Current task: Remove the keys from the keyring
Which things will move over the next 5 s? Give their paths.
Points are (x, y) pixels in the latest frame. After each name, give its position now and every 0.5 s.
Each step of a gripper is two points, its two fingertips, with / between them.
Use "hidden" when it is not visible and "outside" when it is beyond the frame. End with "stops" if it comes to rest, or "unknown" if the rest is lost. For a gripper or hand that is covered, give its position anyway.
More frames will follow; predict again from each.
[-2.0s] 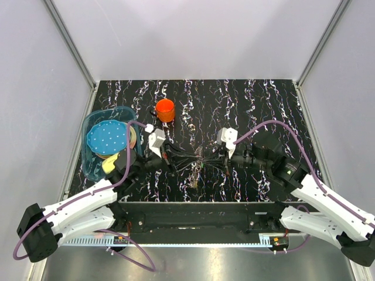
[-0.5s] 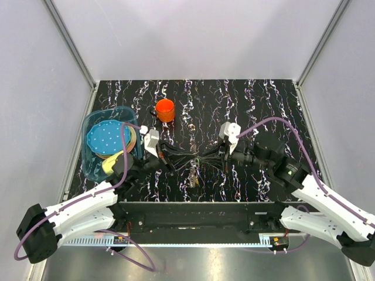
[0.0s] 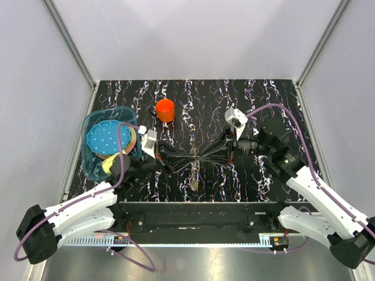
large metal keyring disc: (195, 169) (195, 169) (194, 169) (195, 169) (194, 169) (193, 169) (195, 168) (201, 165) (202, 169) (199, 177) (201, 181)
key with green tag: (199, 162) (199, 163) (198, 162) (197, 162) (197, 163) (197, 163) (199, 162) (207, 161) (209, 167) (208, 175) (206, 177)
key with blue tag: (197, 176) (197, 176) (197, 176) (197, 176) (198, 176) (197, 176) (198, 175) (203, 174) (202, 178) (200, 185) (199, 189)
key with yellow tag: (196, 186) (196, 186) (196, 186) (196, 186) (195, 185) (195, 185) (196, 184) (200, 181) (196, 185) (192, 191) (193, 195)
robot's left gripper: (196, 157)/(196, 157) (196, 158)/(196, 158) (196, 157)/(196, 157) (196, 157)/(196, 157) (196, 157)/(196, 157) (196, 157)/(196, 157) (196, 155)/(197, 157) (192, 148)/(195, 156) (198, 155)/(199, 163) (202, 165)/(202, 171) (201, 169)/(200, 172)
robot's right gripper: (201, 157)/(201, 153) (200, 161)/(200, 156) (197, 160)/(197, 156) (197, 159)/(196, 156) (196, 159)/(196, 157) (196, 159)/(196, 159) (197, 159)/(197, 159) (205, 155)/(205, 155) (213, 162)/(213, 162) (206, 170)/(206, 170) (204, 172)/(204, 172)

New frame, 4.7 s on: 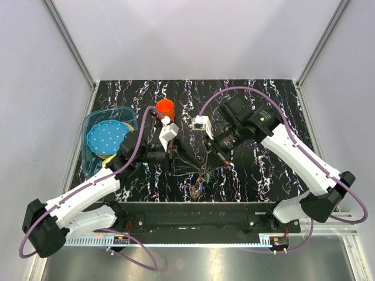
large metal keyring disc: (200, 180) (201, 181) (198, 181) (198, 181) (199, 181) (196, 177) (194, 170) (186, 160) (186, 152) (189, 155) (189, 161)
key with green tag: (207, 177) (206, 177) (204, 179) (204, 179) (203, 179) (202, 173) (199, 164) (193, 150) (192, 145) (195, 150) (197, 156)
key with blue tag: (201, 189) (198, 189) (196, 189) (197, 190) (198, 191) (198, 187) (198, 178) (193, 167) (189, 162) (190, 165) (192, 169)
key with yellow tag: (195, 194) (192, 195) (188, 195) (190, 197) (192, 198) (194, 194) (199, 187) (198, 173) (190, 167) (188, 170) (189, 177)
robot's left gripper: (201, 166)/(201, 170) (201, 171)/(200, 174) (201, 171)/(201, 173) (201, 172)/(201, 173) (201, 172)/(201, 172) (200, 170)/(200, 170) (196, 160)/(196, 160) (184, 144)/(184, 144) (189, 139)/(189, 139) (190, 142)/(190, 142) (193, 150)/(193, 150)
robot's right gripper: (205, 171)/(205, 171) (203, 173)/(203, 173) (202, 173)/(202, 173) (202, 174)/(202, 174) (201, 174)/(201, 174) (201, 171)/(201, 170) (203, 153)/(207, 145) (197, 155)/(200, 149) (185, 151)/(187, 147) (200, 151)/(203, 144) (201, 154)/(203, 147)

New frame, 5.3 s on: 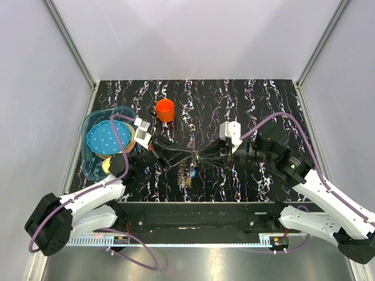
large metal keyring disc: (186, 164) (193, 167) (198, 167) (197, 165) (190, 164) (186, 157) (182, 150) (178, 150) (182, 152) (184, 158) (186, 158)
key with green tag: (197, 157) (198, 156) (198, 154) (199, 153) (196, 151) (193, 149) (187, 148) (184, 148) (185, 146) (187, 151) (189, 152)
key with blue tag: (193, 173) (199, 174) (202, 173) (200, 172) (195, 171) (193, 164) (187, 158) (182, 157) (187, 159) (191, 162) (192, 162)
key with yellow tag: (189, 181) (198, 183) (203, 181) (202, 180) (193, 180) (192, 174) (184, 167) (179, 165) (186, 167) (194, 169) (197, 169)
robot's left gripper: (193, 152)/(193, 152) (194, 153)/(194, 153) (195, 153)/(195, 153) (195, 153)/(195, 153) (194, 150)/(194, 150) (189, 142)/(189, 142) (184, 137)/(184, 137) (180, 135)/(180, 135) (180, 138)/(180, 138) (183, 143)/(183, 143) (183, 143)/(183, 143)
robot's right gripper: (199, 158)/(199, 152) (200, 157)/(200, 152) (199, 157)/(199, 154) (199, 157)/(199, 154) (198, 154)/(198, 154) (194, 148)/(194, 148) (187, 145)/(187, 145) (182, 144)/(183, 143) (199, 133)/(203, 128) (194, 144)/(195, 140) (190, 144)/(190, 141)

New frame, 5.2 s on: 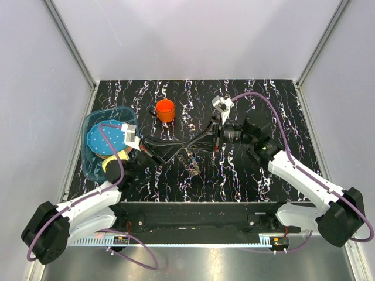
large metal keyring disc: (186, 157) (187, 157) (187, 158) (187, 155) (195, 158) (201, 174) (203, 177) (200, 177) (201, 178) (201, 178) (197, 172)
key with green tag: (189, 152) (189, 152) (189, 153) (193, 152) (204, 156) (205, 170) (203, 175) (203, 175) (203, 177) (203, 177) (204, 184)
key with blue tag: (193, 160) (193, 161) (193, 162) (194, 161) (198, 166) (195, 181) (200, 187) (201, 186) (200, 187) (196, 188) (197, 177)
key with yellow tag: (197, 169) (196, 170) (196, 171) (195, 169) (193, 171) (188, 187) (197, 194) (201, 195) (200, 195) (192, 193) (195, 184)
robot's left gripper: (184, 143)/(184, 143) (184, 143)/(184, 143) (185, 144)/(185, 144) (181, 138)/(181, 146) (177, 134)/(182, 144) (192, 149)/(193, 158) (194, 160)/(193, 166) (197, 163)/(196, 167) (199, 169)/(199, 169) (199, 169)/(199, 169) (195, 159)/(195, 159)
robot's right gripper: (188, 145)/(189, 142) (187, 147)/(187, 146) (187, 146)/(187, 146) (190, 145)/(190, 145) (202, 145)/(202, 145) (202, 164)/(202, 164) (199, 168)/(199, 168) (199, 170)/(199, 170) (199, 170)/(199, 170) (200, 170)/(200, 170) (203, 149)/(206, 144)

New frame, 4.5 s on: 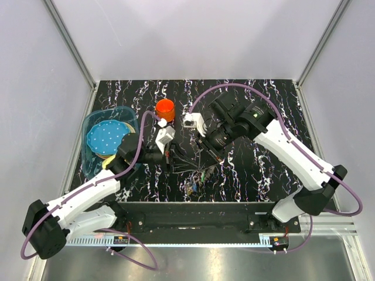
large metal keyring disc: (200, 177) (197, 172) (194, 166) (168, 162) (167, 163) (168, 162) (172, 161) (188, 155) (196, 153) (194, 155) (193, 156)
key with green tag: (203, 177) (204, 184) (206, 192) (206, 192) (206, 192) (212, 180) (226, 161) (248, 143) (250, 141) stops
key with blue tag: (194, 187) (197, 176) (200, 165) hidden (174, 164) (173, 166) (175, 168) (192, 159) (201, 156) (197, 160) (194, 161)
key with yellow tag: (188, 191) (196, 183) (204, 175) hidden (177, 172) (173, 175) (174, 176) (194, 167) (204, 161) (199, 163) (197, 164)
robot's left gripper: (199, 168)/(199, 168) (195, 158)/(195, 158) (188, 150)/(188, 150) (168, 149)/(168, 149) (165, 151)/(165, 151) (164, 152)/(164, 152) (170, 152)/(170, 152) (184, 146)/(184, 146) (197, 141)/(197, 141) (184, 155)/(184, 155) (175, 135)/(191, 143)
robot's right gripper: (199, 169)/(200, 168) (205, 148)/(208, 142) (209, 144)/(214, 141) (203, 177)/(209, 178) (202, 190)/(209, 191) (204, 191)/(204, 191) (223, 161)/(223, 161) (251, 142)/(251, 142) (244, 127)/(260, 135) (239, 134)/(255, 142) (231, 137)/(246, 143)

